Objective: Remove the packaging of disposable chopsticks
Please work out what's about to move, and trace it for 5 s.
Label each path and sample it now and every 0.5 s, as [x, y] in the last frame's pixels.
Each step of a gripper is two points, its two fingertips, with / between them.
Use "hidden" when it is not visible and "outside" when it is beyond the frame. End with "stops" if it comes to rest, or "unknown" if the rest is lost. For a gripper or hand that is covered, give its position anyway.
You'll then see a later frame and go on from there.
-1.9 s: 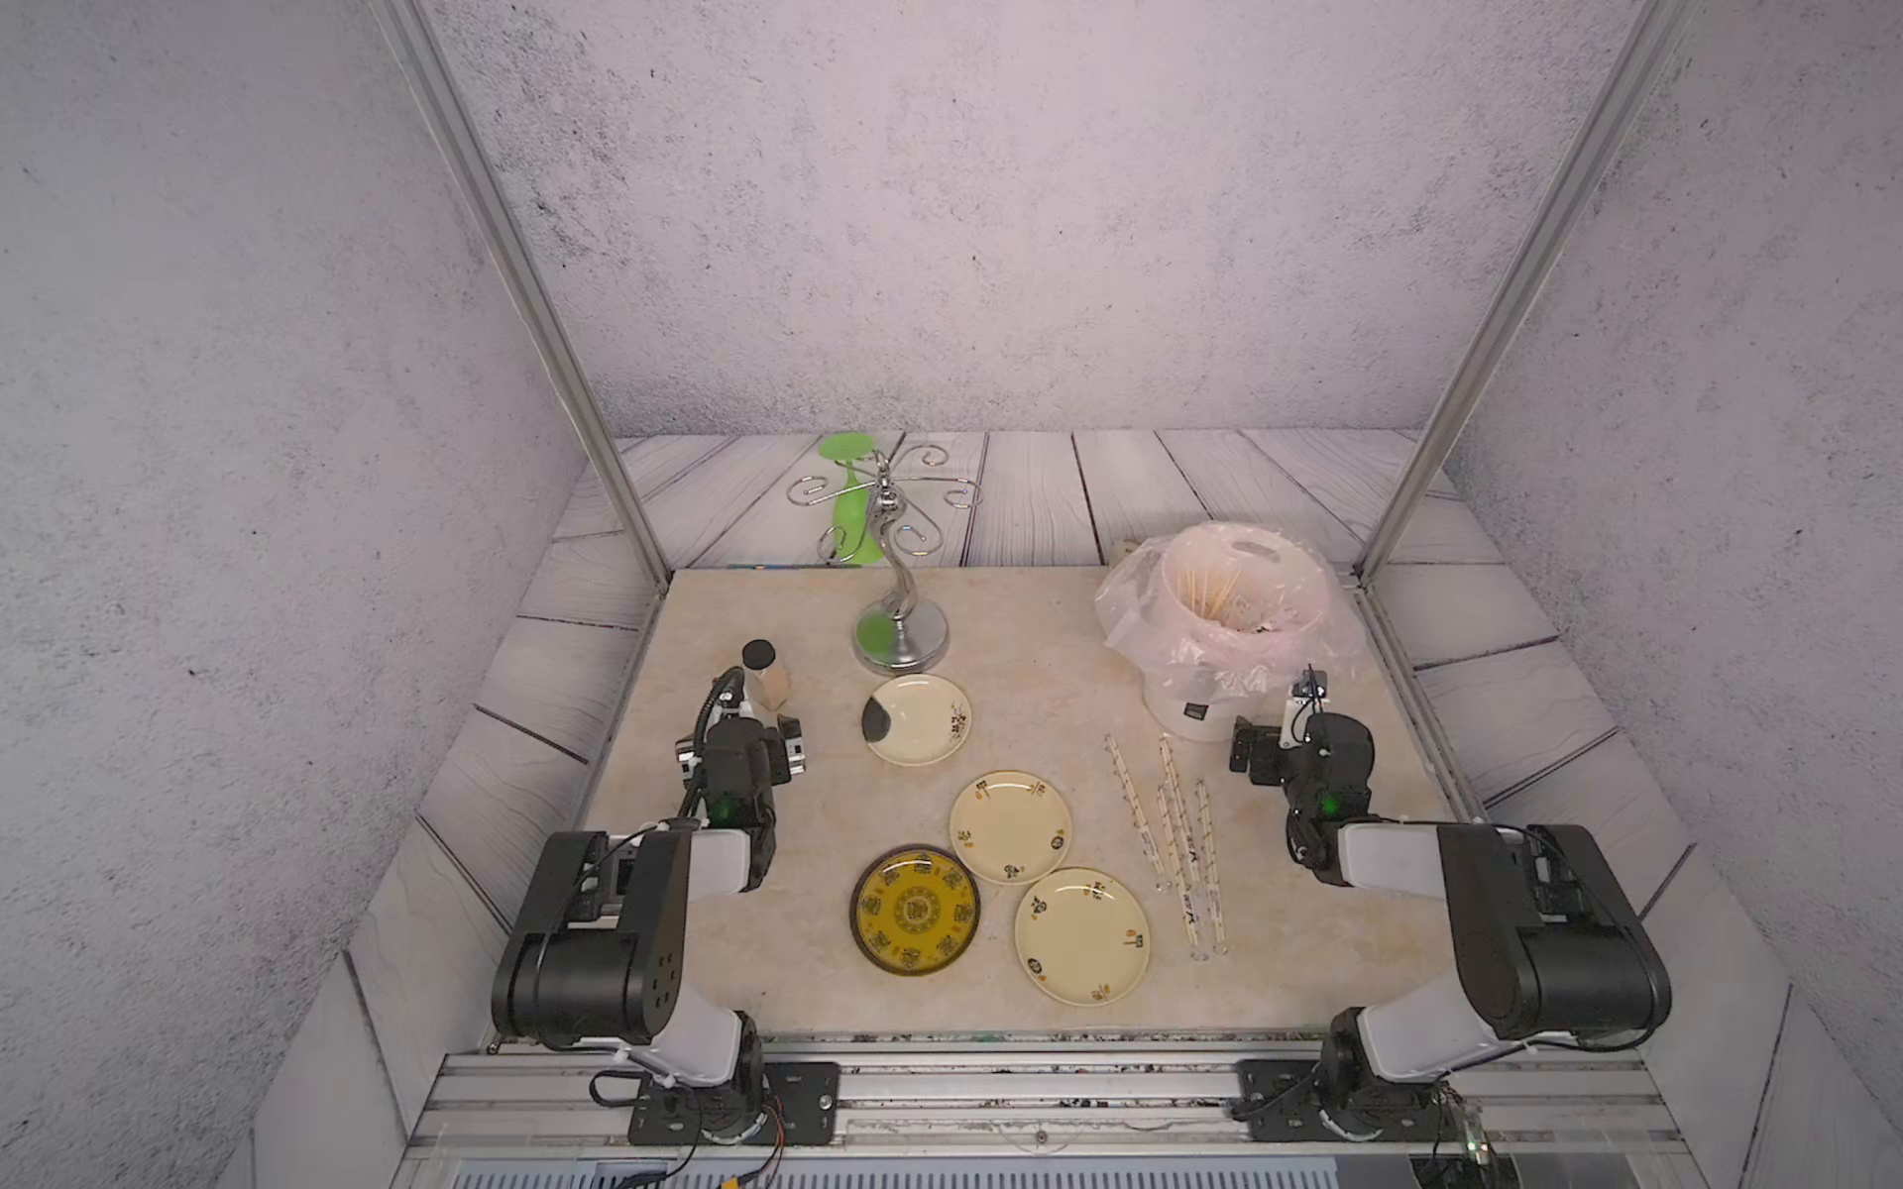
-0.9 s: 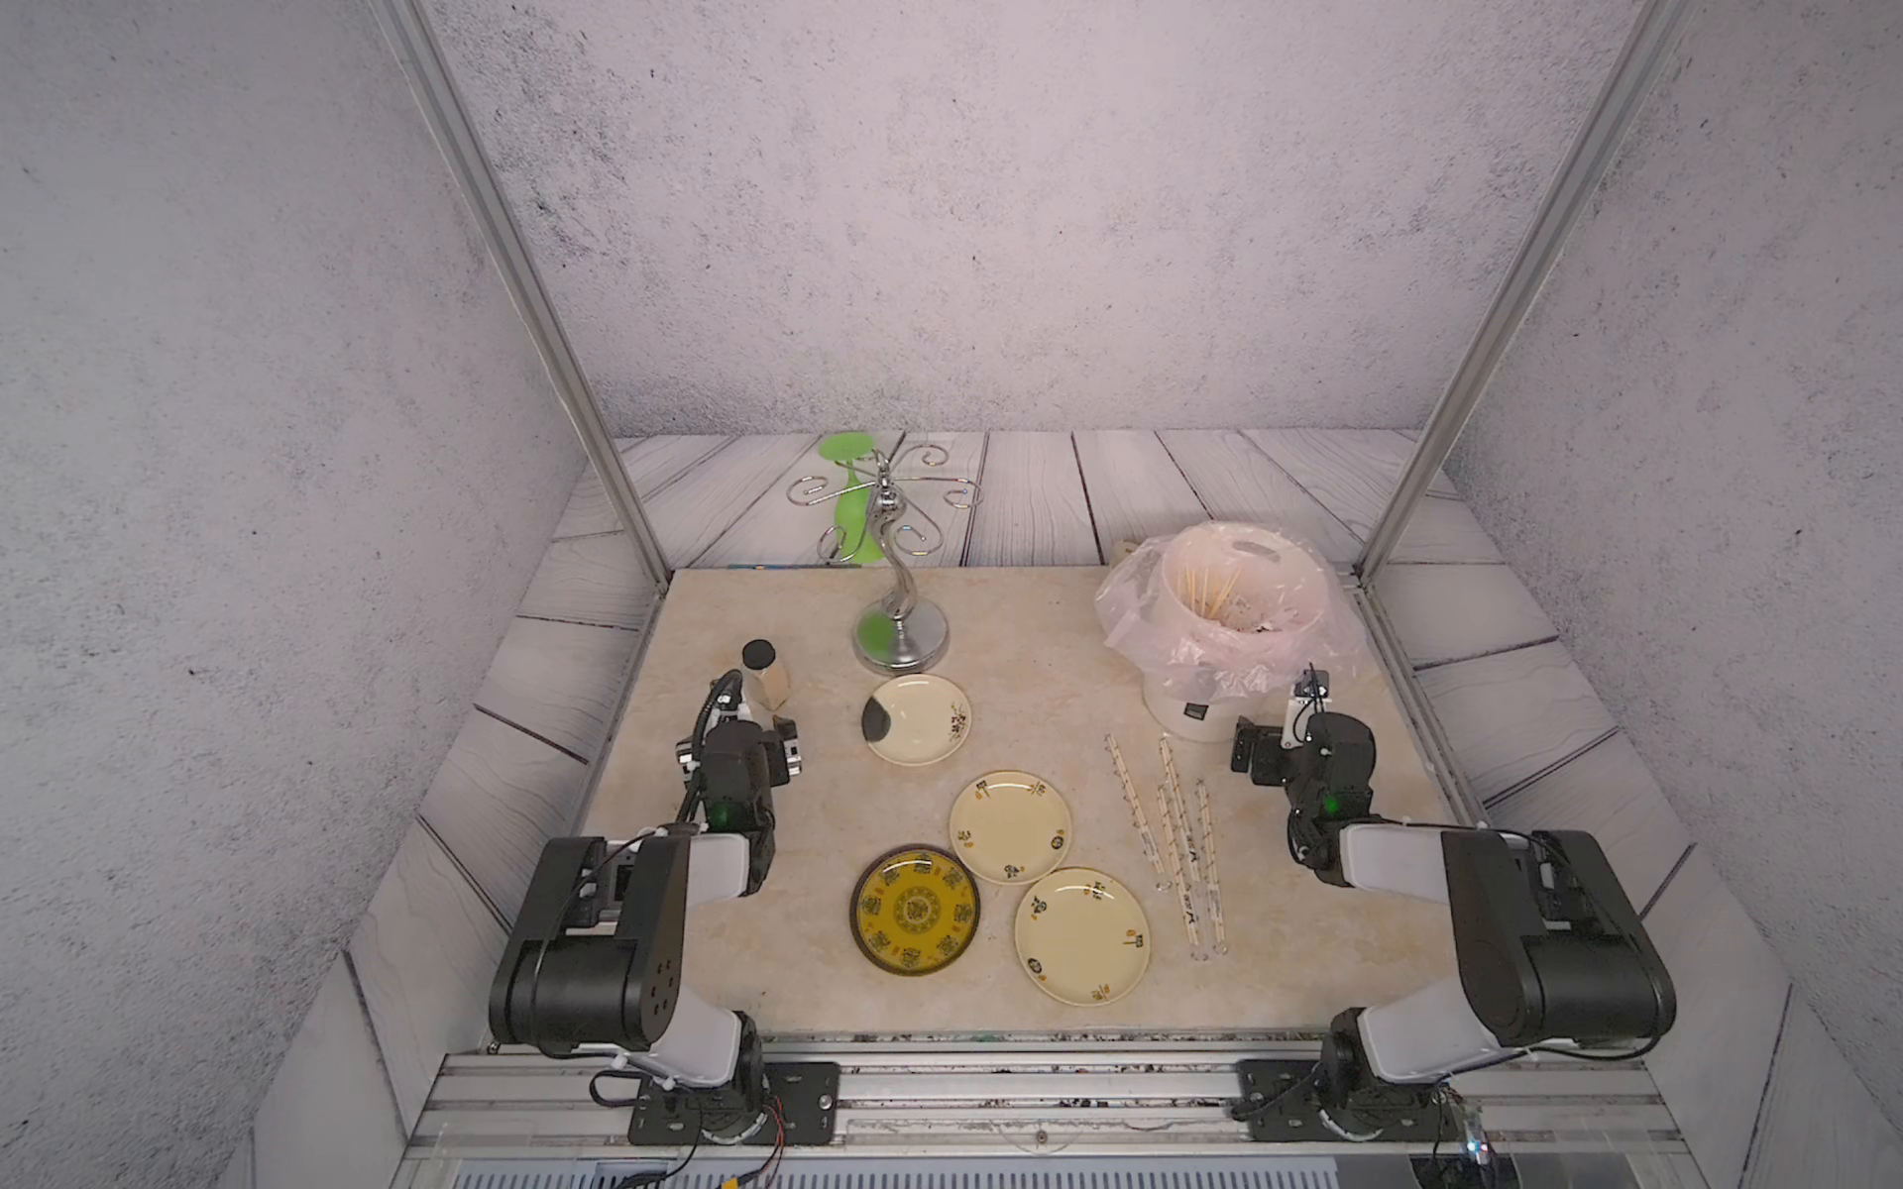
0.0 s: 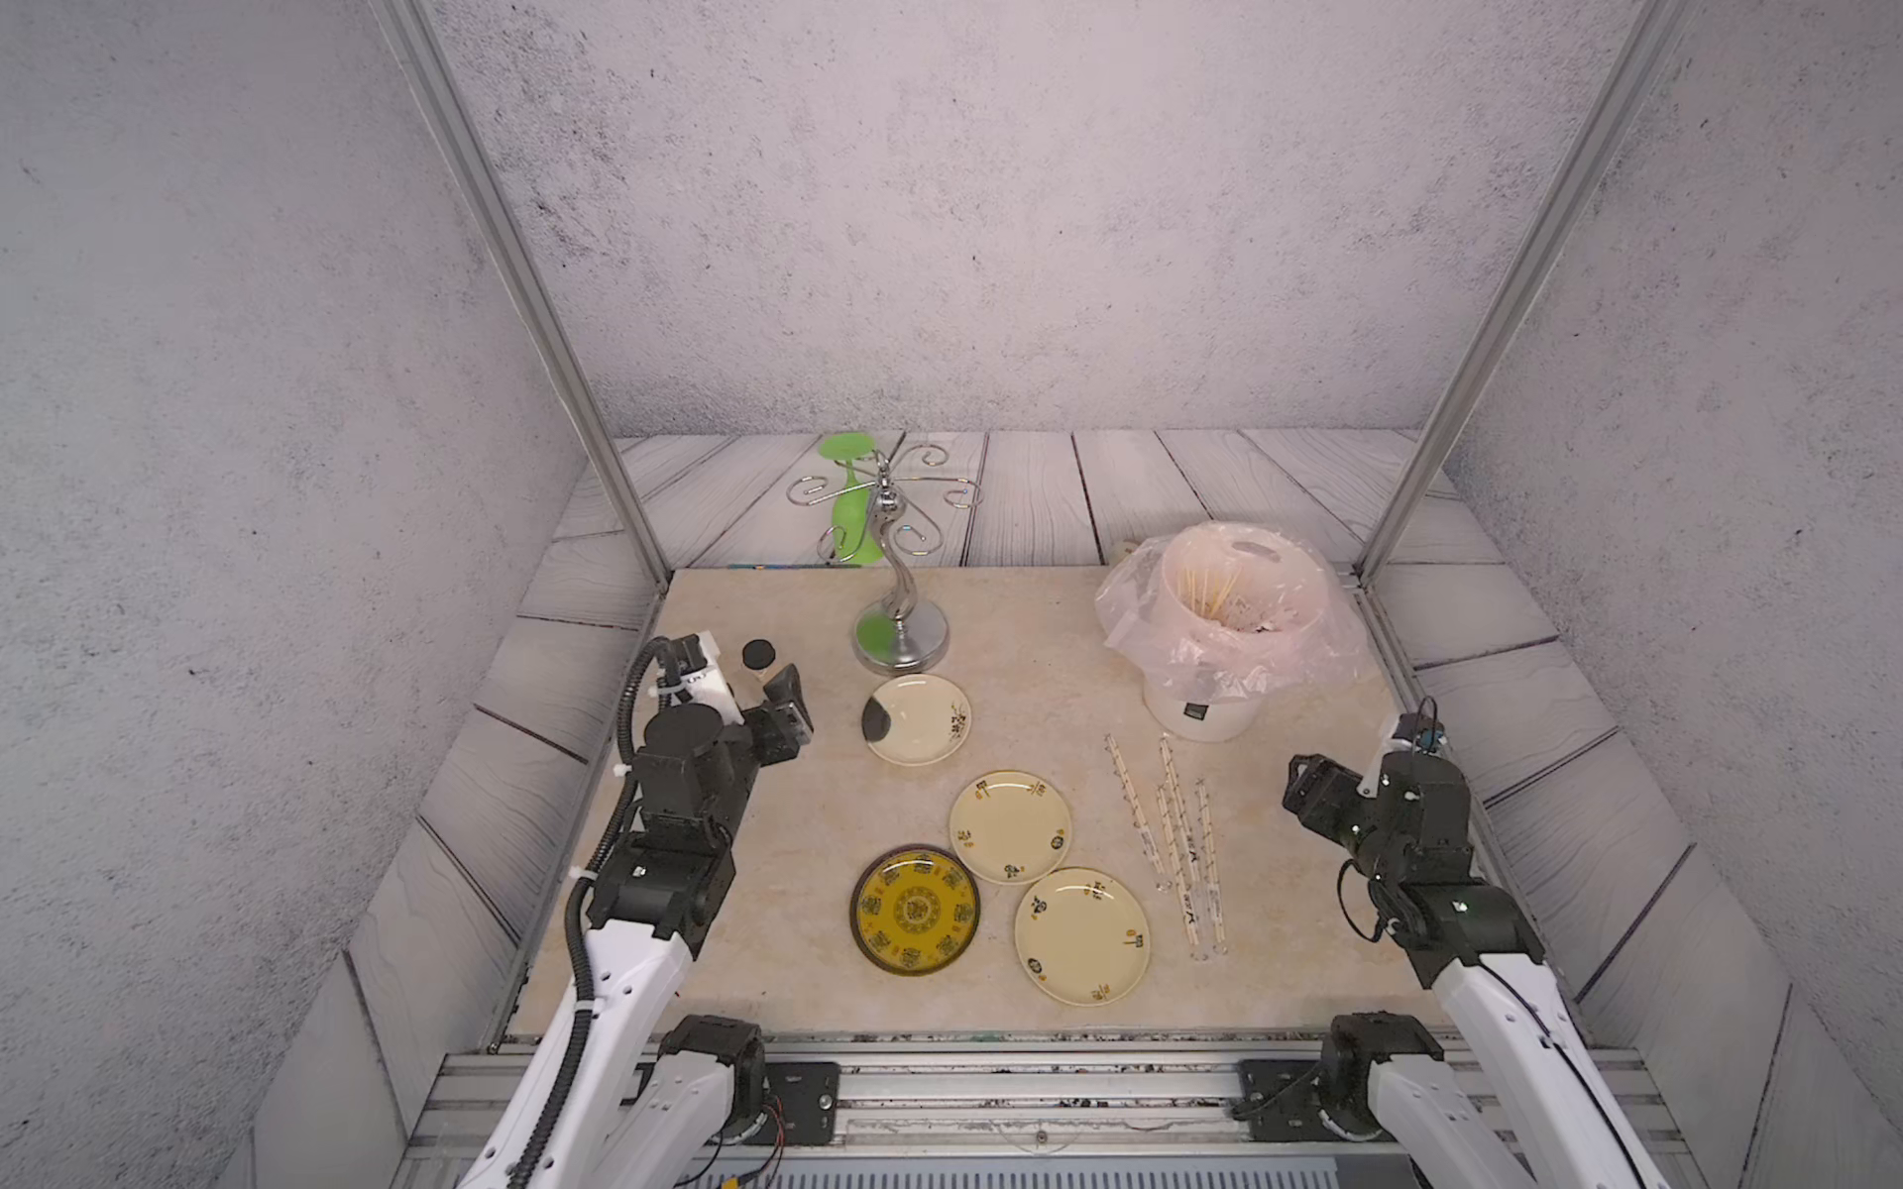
wooden chopsticks pair: [1210, 862] [1210, 862] [1210, 862] [1210, 862] [1210, 862] [1214, 864] [1206, 846] [1191, 818] [1168, 785] [1116, 745] [1083, 740]
clear plastic chopstick wrapper: [1210, 865] [1210, 865] [1210, 865] [1210, 865] [1210, 865] [1214, 867] [1206, 849] [1191, 821] [1168, 788] [1116, 748] [1083, 741]
robot's left gripper: [732, 689]/[794, 671] [847, 724]/[897, 745] [933, 784]/[968, 815] [941, 789]/[980, 822] [926, 785]/[968, 819] [921, 784]/[963, 820] [919, 783]/[962, 819] [918, 778]/[962, 812] [975, 721]/[1013, 749] [1030, 654]/[1053, 680] [1028, 658]/[1042, 673]
robot's right gripper: [1297, 762]/[1355, 792] [1261, 836]/[1301, 861] [1218, 901]/[1250, 912] [1222, 905]/[1251, 913] [1210, 908]/[1237, 915] [1218, 916]/[1234, 919] [1228, 920]/[1232, 921] [1215, 893]/[1219, 894] [1171, 886]/[1173, 887] [1132, 845]/[1134, 844] [1110, 837]/[1112, 834]

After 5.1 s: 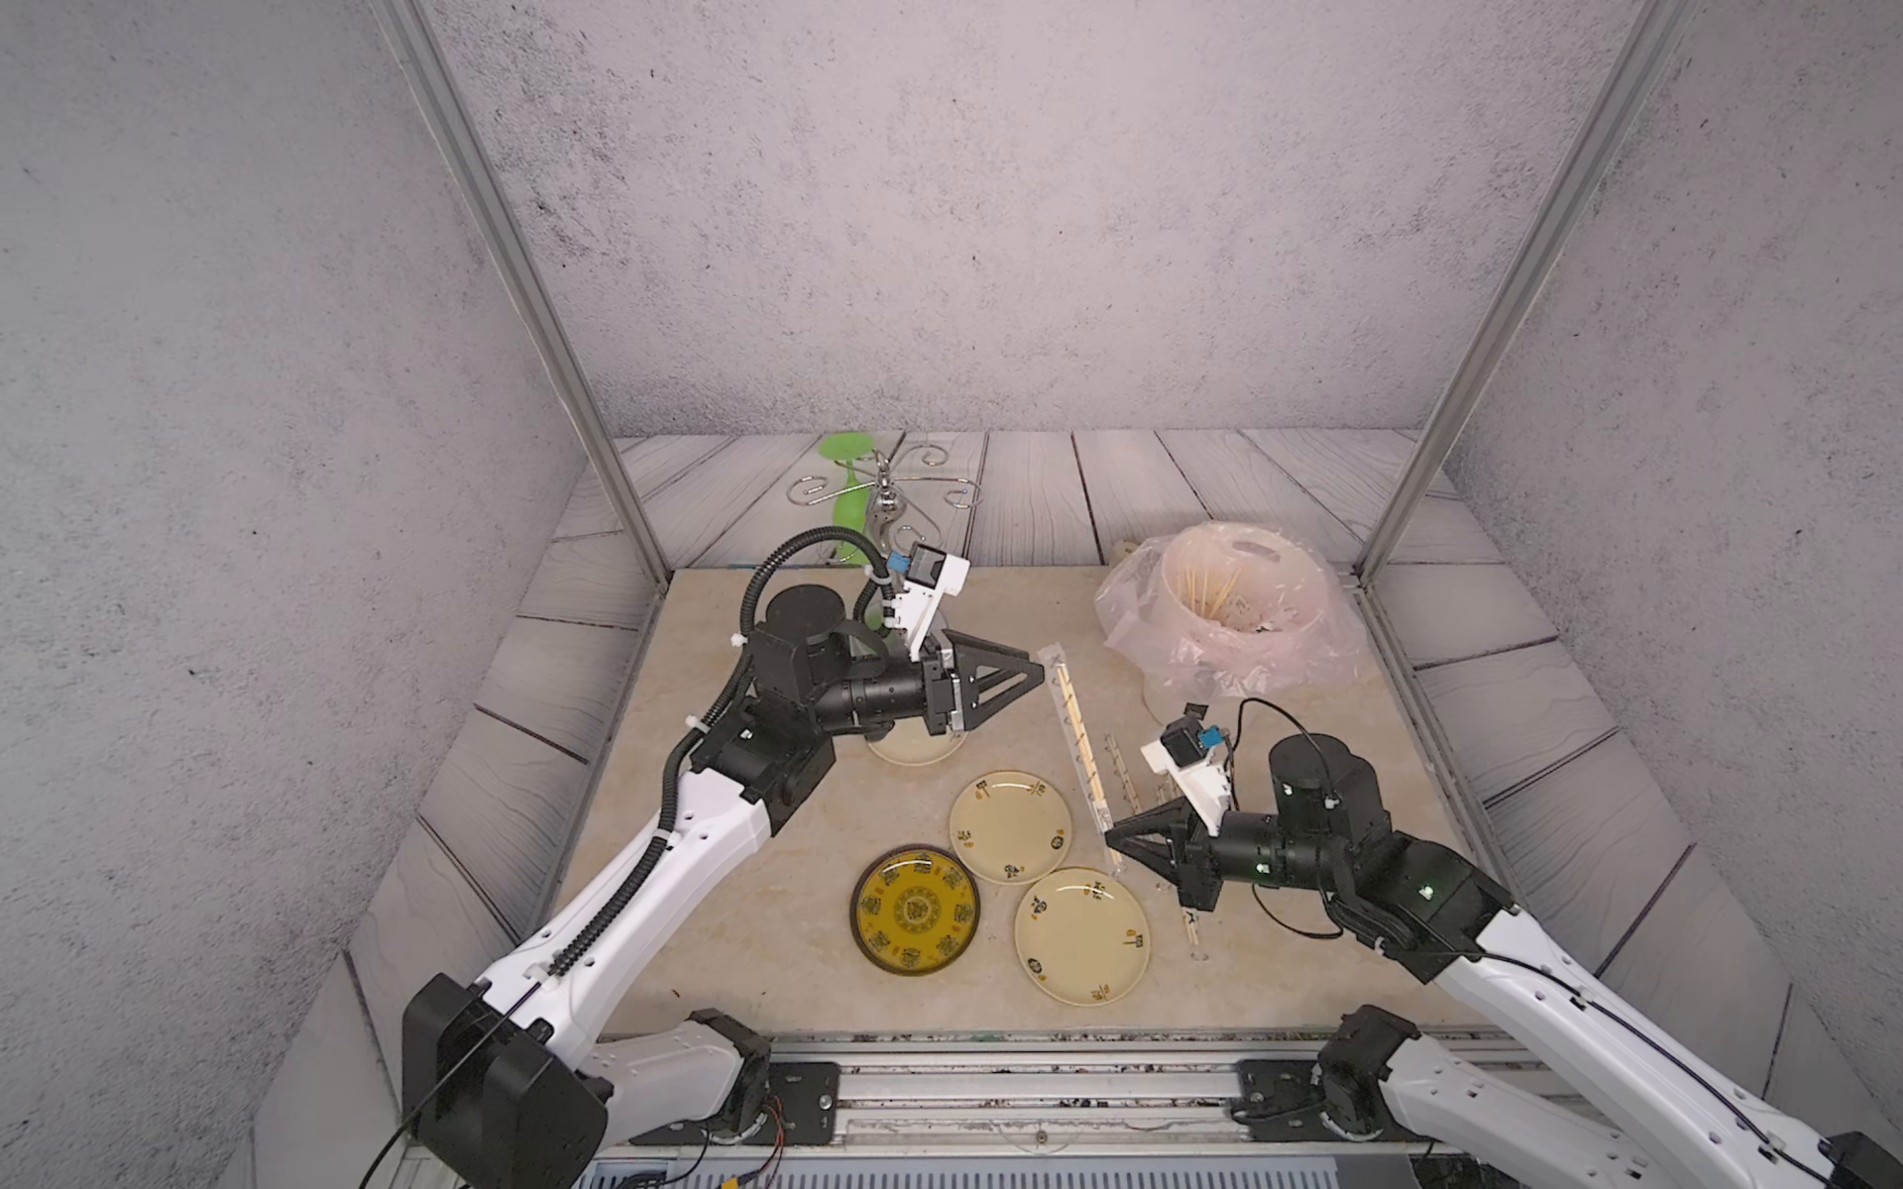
wooden chopsticks pair: [1079, 740] [1059, 764] [1056, 760] [1054, 758] [1047, 760] [1019, 711] [990, 657] [996, 708] stops
clear plastic chopstick wrapper: [1079, 740] [1059, 761] [1056, 759] [1054, 758] [1047, 760] [1019, 711] [990, 657] [996, 708] stops
robot's left gripper: [1029, 660]/[1042, 673] [1030, 674]/[1035, 678] [1025, 678]/[1031, 683] [1016, 673]/[1028, 683] [1017, 672]/[1023, 676] [1013, 672]/[1014, 672] [1010, 580]/[1010, 582] [996, 637]/[996, 639] [988, 640]/[988, 642] [991, 630]/[991, 632] [981, 617]/[981, 619]
robot's right gripper: [1108, 837]/[1109, 834] [1094, 851]/[1095, 848] [1094, 842]/[1096, 839] [1090, 837]/[1091, 834] [1085, 846]/[1086, 843] [1070, 860]/[1093, 818] [1047, 799]/[1075, 733] [1019, 807]/[1029, 748] [1003, 811]/[1015, 754] [989, 811]/[995, 770] [988, 812]/[990, 789]

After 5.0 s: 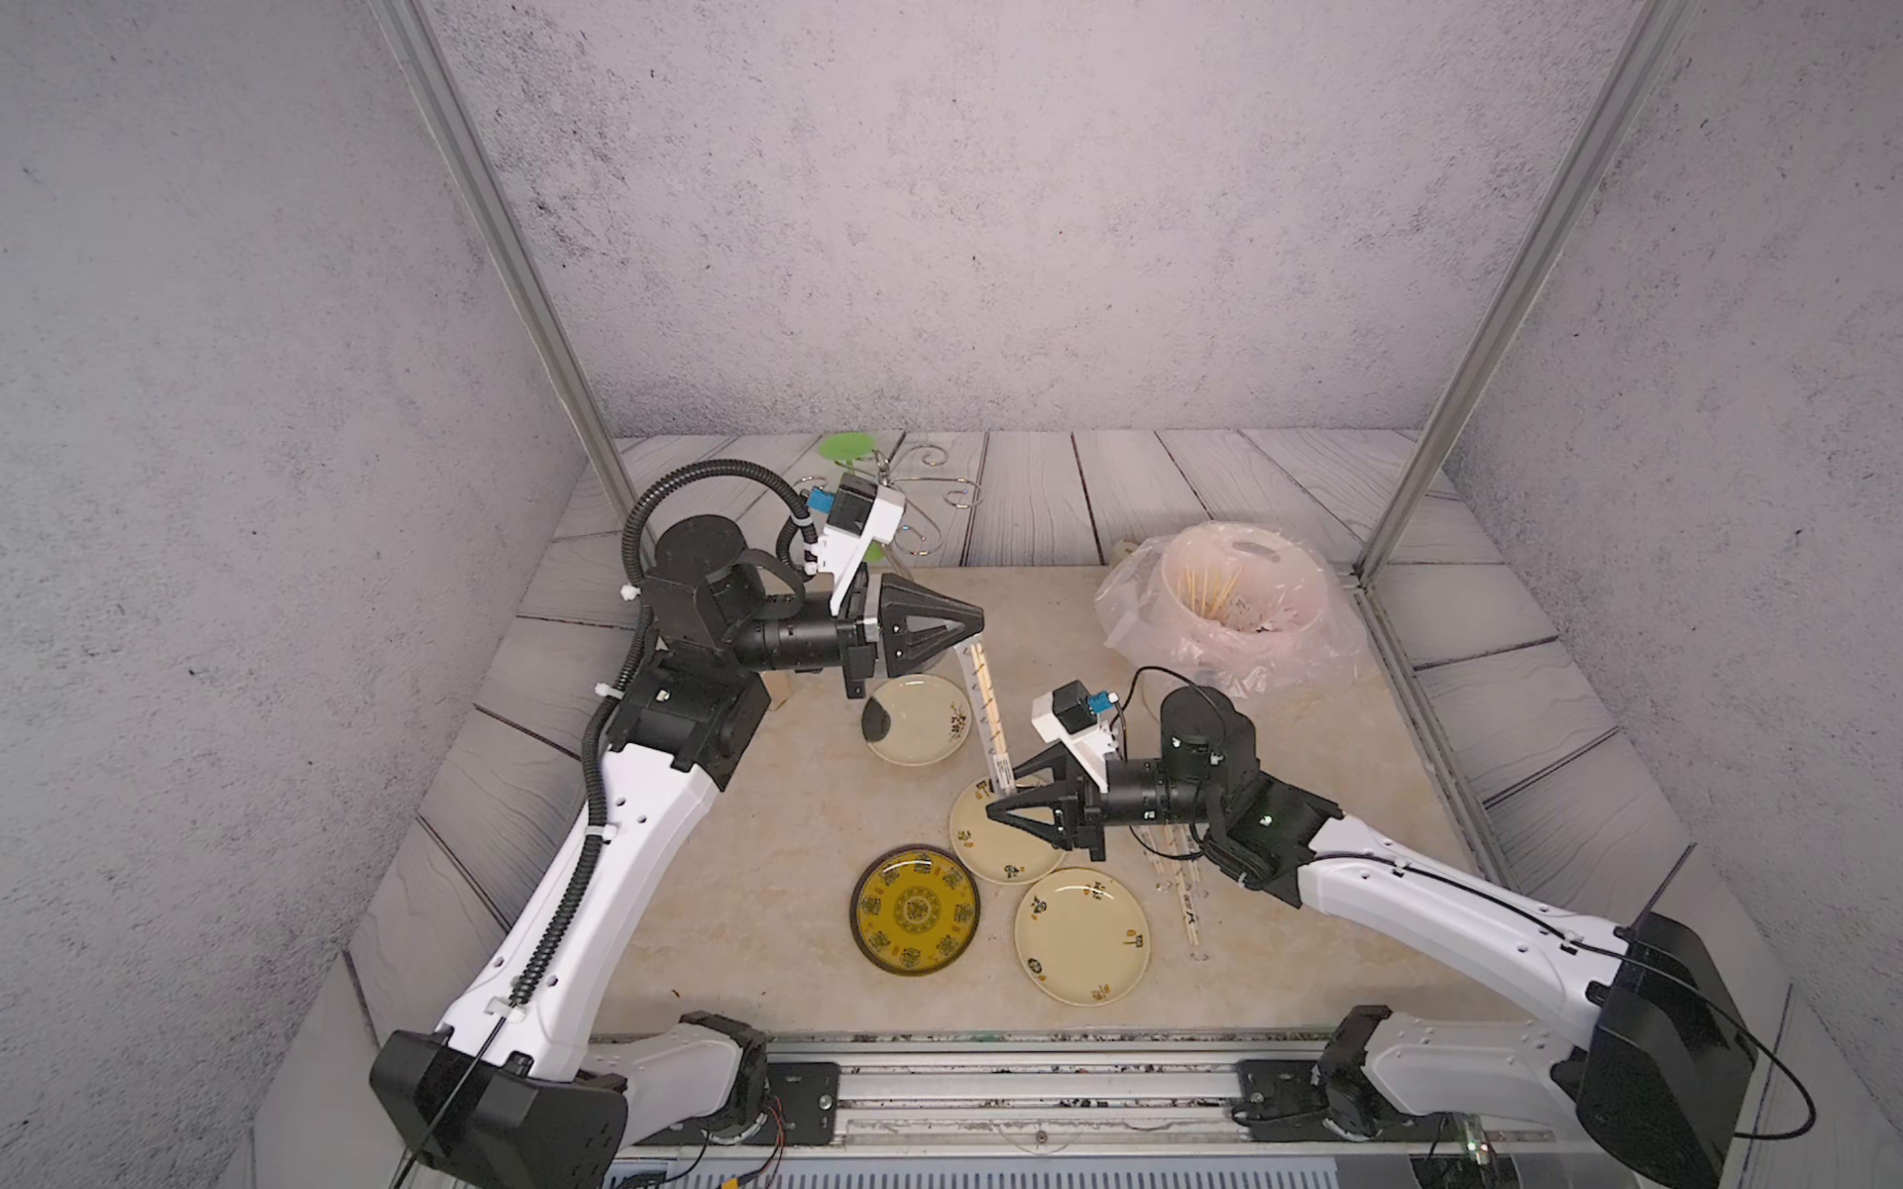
wooden chopsticks pair: [990, 713] [990, 707] [1007, 707] [1017, 711] [1009, 710] [1002, 709] [1002, 713] [994, 706] [966, 684] [978, 553] [1023, 594]
clear plastic chopstick wrapper: [987, 713] [987, 707] [1006, 707] [1017, 711] [1009, 710] [1002, 711] [1002, 717] [993, 714] [963, 690] [969, 606] [1008, 639]
robot's left gripper: [981, 617]/[981, 619] [981, 617]/[981, 619] [961, 587]/[975, 643] [991, 601]/[1003, 641] [995, 635]/[1000, 657] [996, 645]/[996, 646] [995, 641]/[996, 642] [981, 614]/[982, 615] [953, 572]/[954, 573] [974, 600]/[976, 601] [949, 608]/[952, 610]
robot's right gripper: [988, 812]/[990, 789] [986, 795]/[987, 789] [1006, 804]/[1006, 800] [1025, 813]/[1026, 810] [1014, 805]/[1015, 802] [1011, 812]/[1011, 809] [1014, 818]/[1015, 814] [1007, 813]/[1008, 811] [962, 756]/[964, 756] [952, 619]/[953, 619] [1008, 667]/[1010, 666]

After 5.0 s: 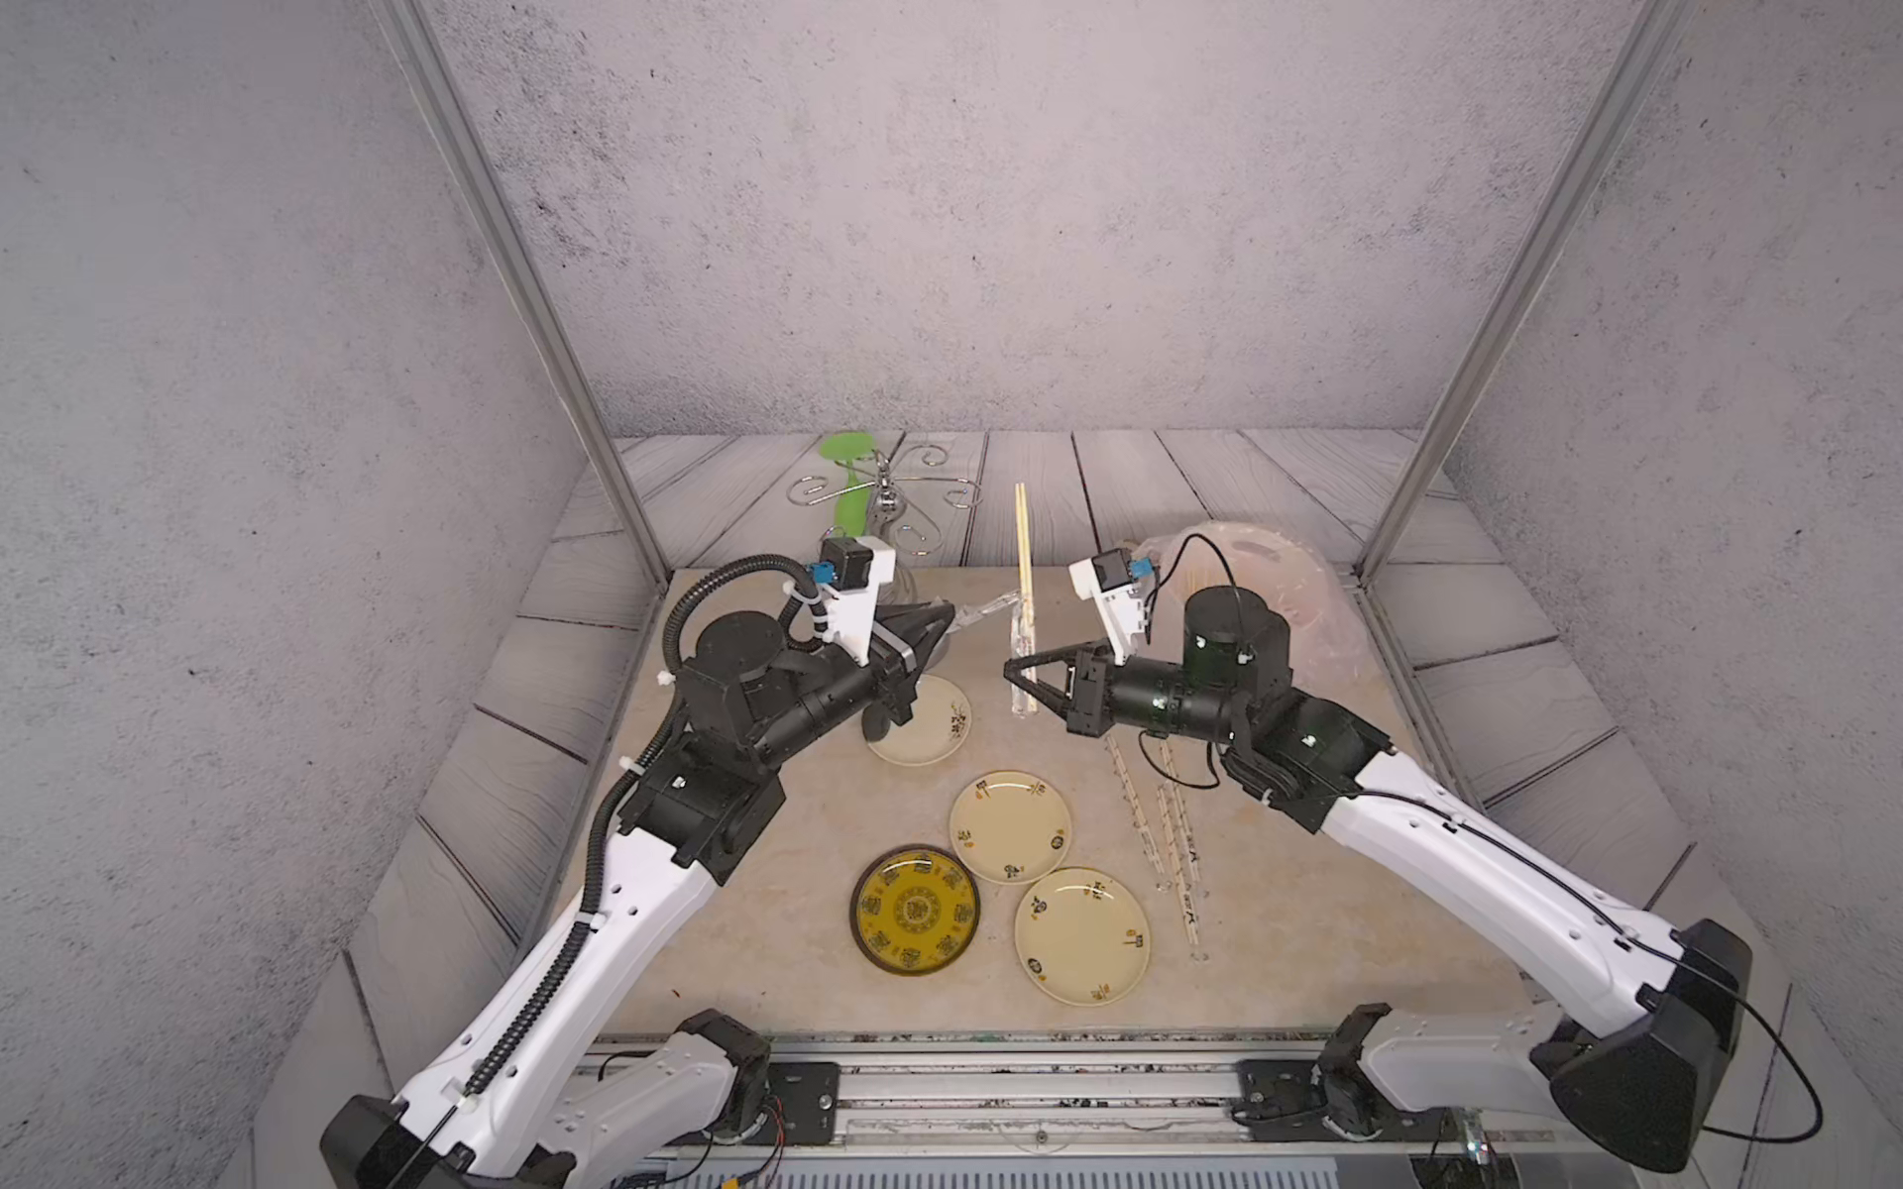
wooden chopsticks pair: [1023, 594] [1058, 643] [1053, 699] [1038, 690] [1026, 690] [1023, 687] [1006, 671] [992, 660] [983, 650] stops
clear plastic chopstick wrapper: [1008, 639] [1044, 658] [1044, 722] [1038, 719] [1029, 731] [1029, 725] [1018, 711] [1007, 699] stops
robot's left gripper: [949, 608]/[952, 610] [862, 581]/[913, 623] [946, 584]/[968, 613] [1006, 629]/[1015, 669] [1038, 664]/[1041, 696] [1038, 672]/[1039, 677] [1015, 641]/[1017, 645] [990, 623]/[992, 627] [977, 612]/[980, 615] stops
robot's right gripper: [1008, 667]/[1010, 666] [1065, 729]/[1068, 727] [1066, 786]/[1067, 782] [1048, 779]/[1049, 775] [1035, 782]/[1036, 779] [1031, 779]/[1032, 770] [1035, 785]/[1044, 757] [1040, 771]/[1042, 763] [1038, 781]/[1051, 755] [1030, 761]/[1043, 738] [1045, 763]/[1046, 762]

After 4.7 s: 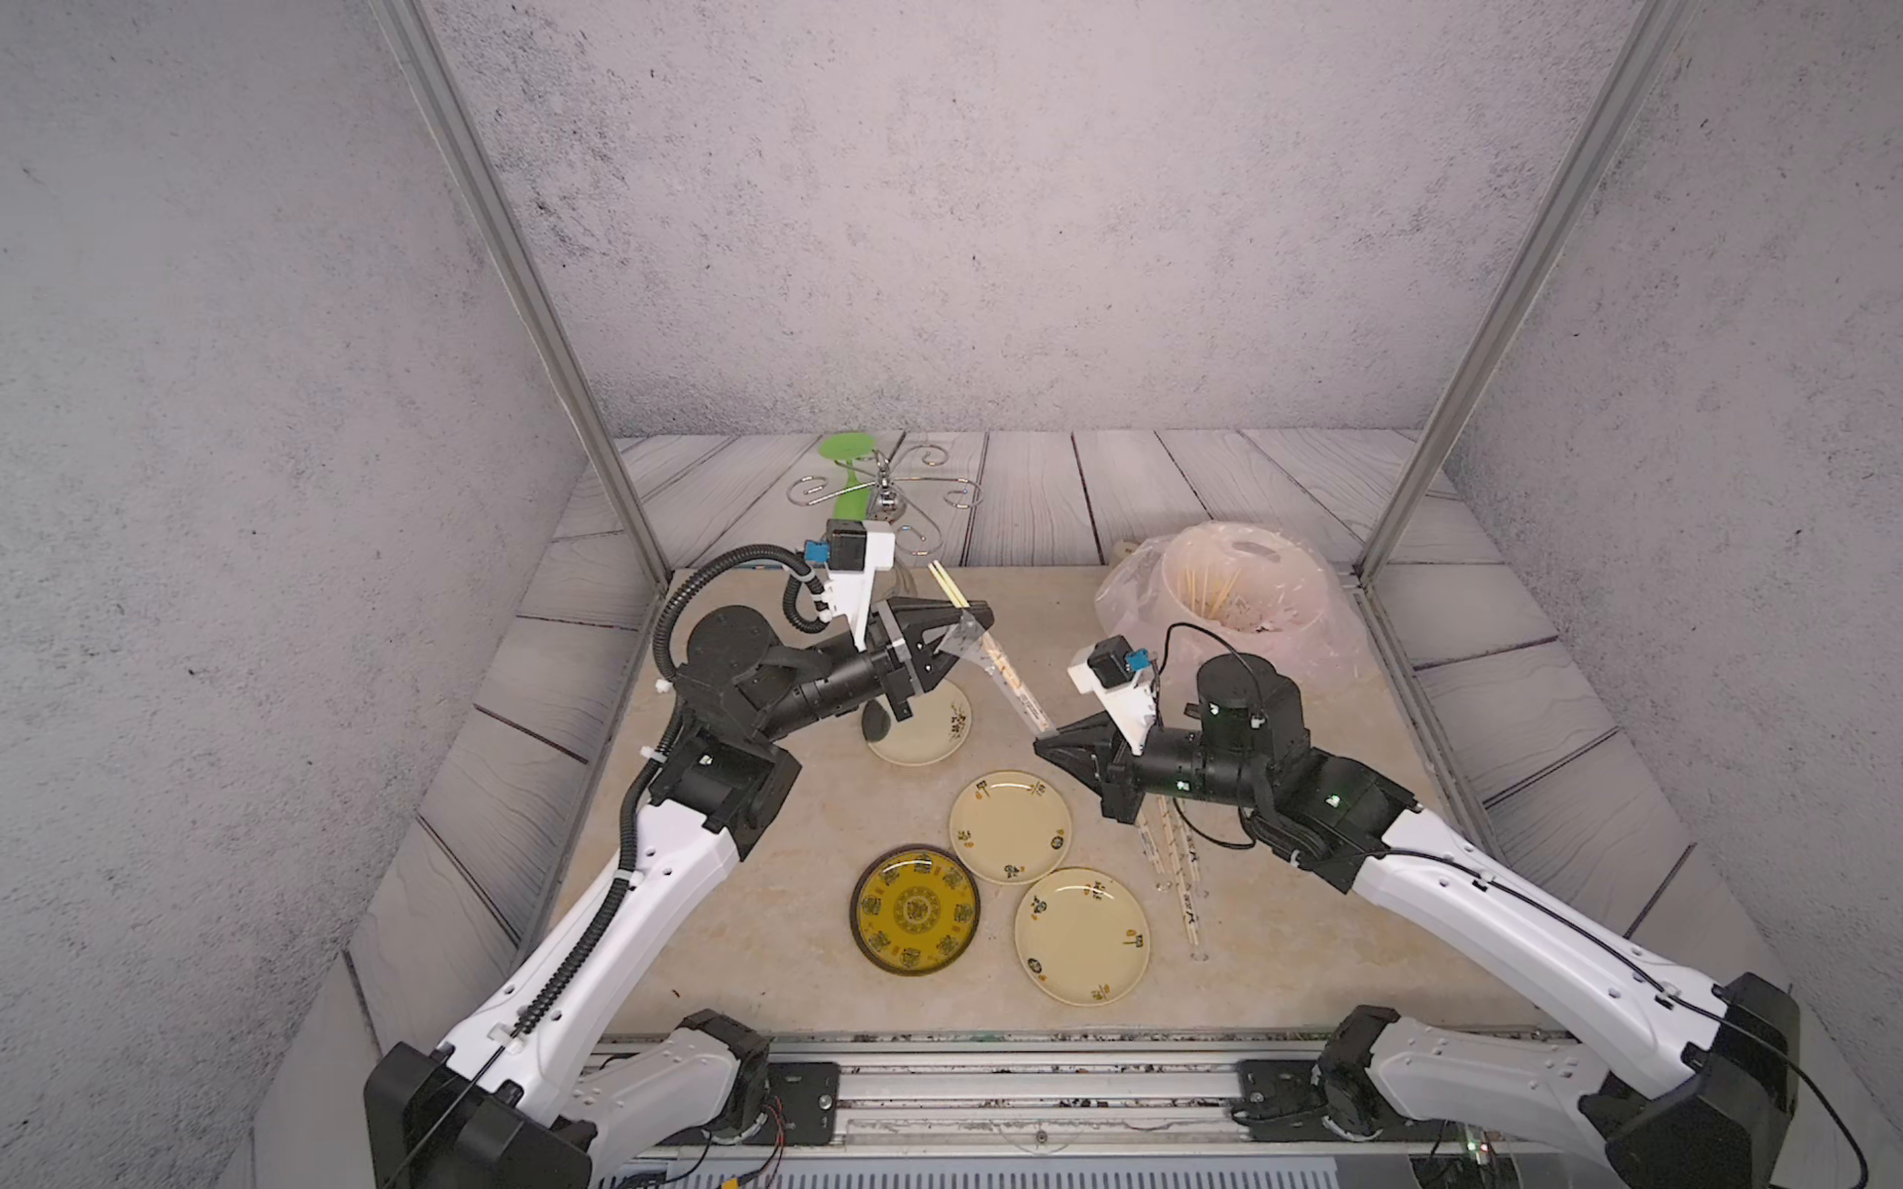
clear plastic chopstick wrapper: [996, 675] [1007, 695] [1010, 702] [1017, 718] [1058, 673] [1108, 611] [1184, 561] [1215, 564] [1221, 564] [1231, 537] [1244, 508]
robot's right gripper: [1035, 747]/[1038, 743] [1050, 776]/[1056, 769] [1033, 755]/[1055, 722] [1041, 752]/[1042, 750] [1069, 731]/[1070, 730] [1150, 627]/[1152, 626] [1266, 575]/[1268, 575] [1295, 602]/[1297, 602] [1280, 627]/[1283, 627] [1270, 579]/[1272, 580] [1246, 573]/[1249, 573]

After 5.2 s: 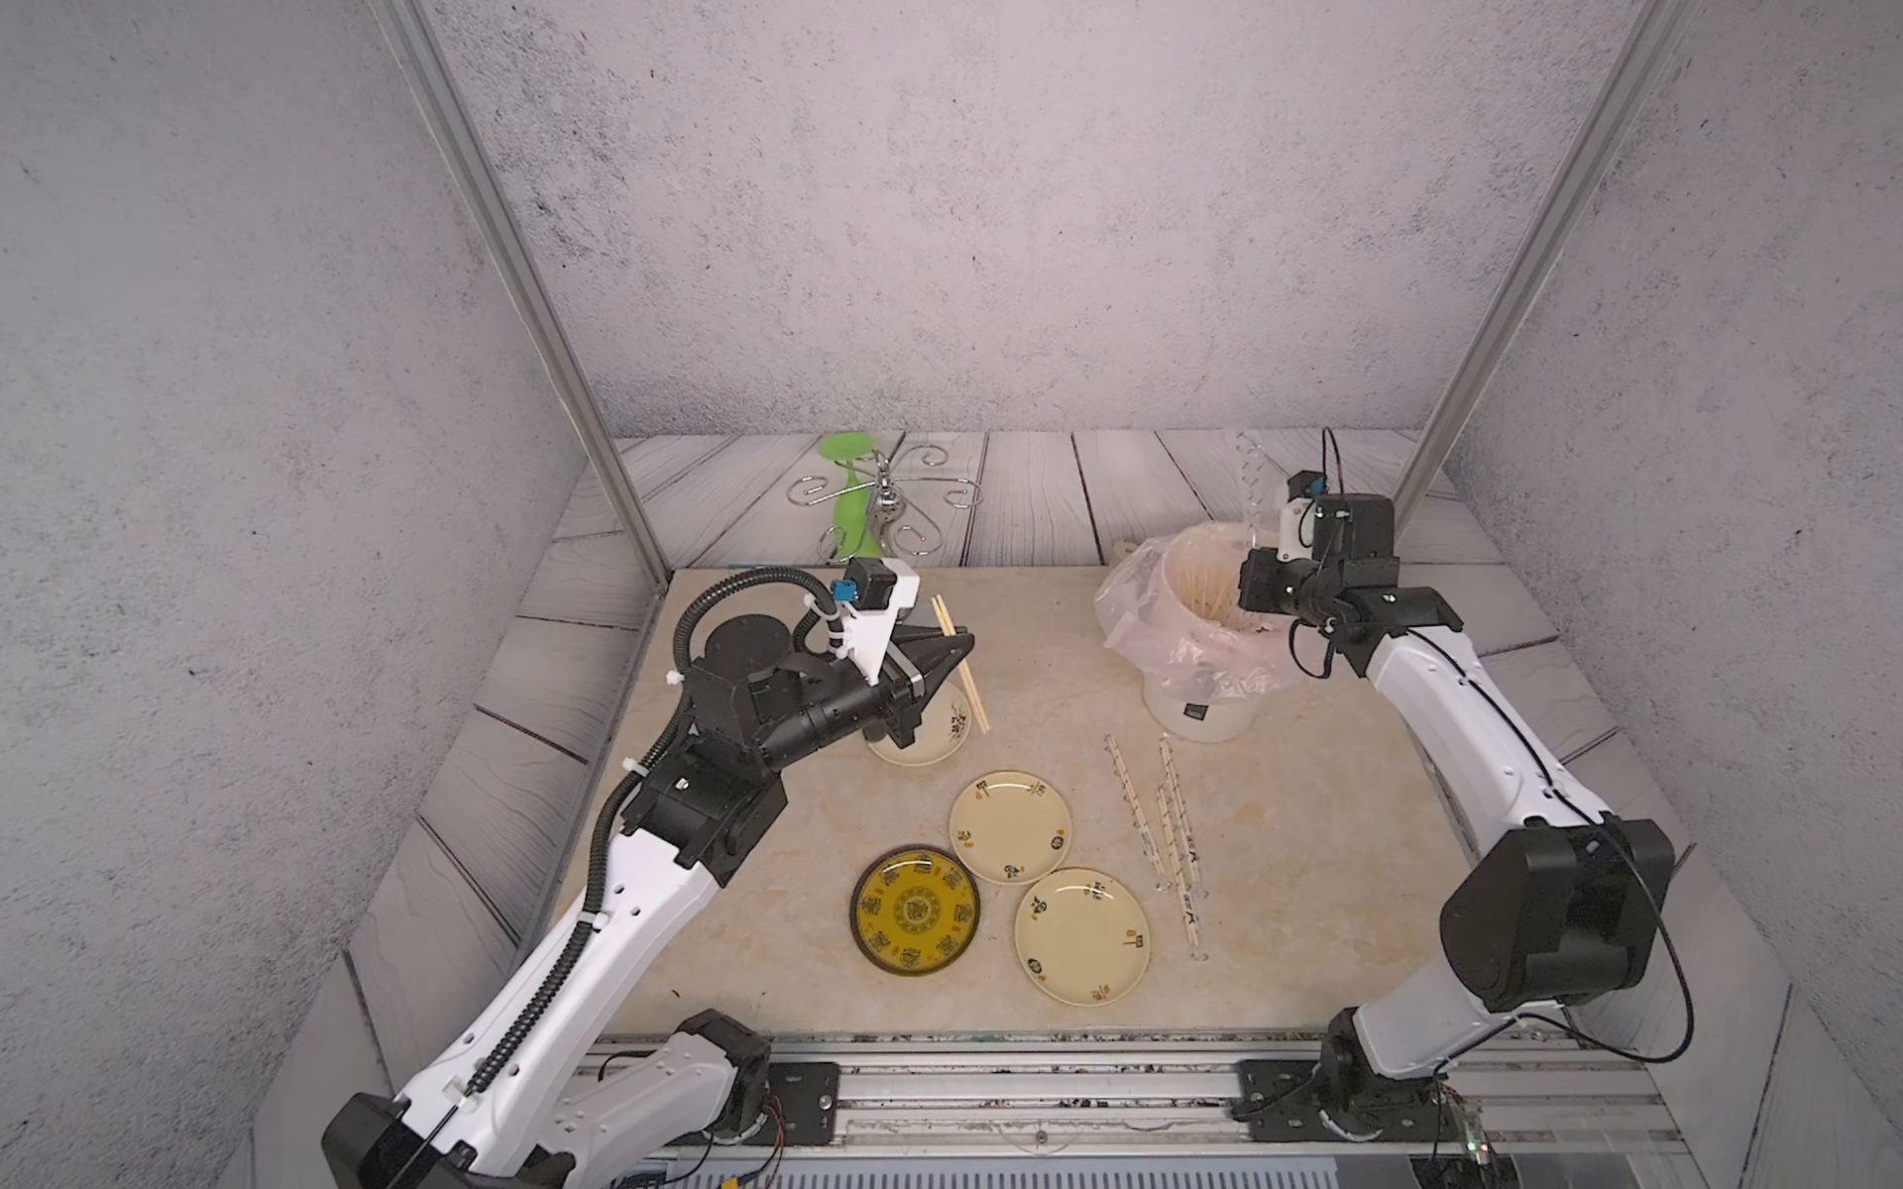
clear plastic chopstick wrapper: [1249, 499] [1216, 520] [1204, 526] [1235, 523] [1262, 576] [1246, 583] [1230, 587] stops
robot's right gripper: [1243, 567]/[1253, 568] [1236, 568]/[1270, 571] [1242, 579]/[1245, 580] [1273, 574]/[1276, 575] [1306, 614]/[1318, 614] [1282, 590]/[1287, 590] [1212, 563]/[1262, 563] [1215, 581]/[1289, 575] [1208, 562]/[1292, 554] [1223, 536]/[1312, 528] [1080, 601]/[1126, 572]

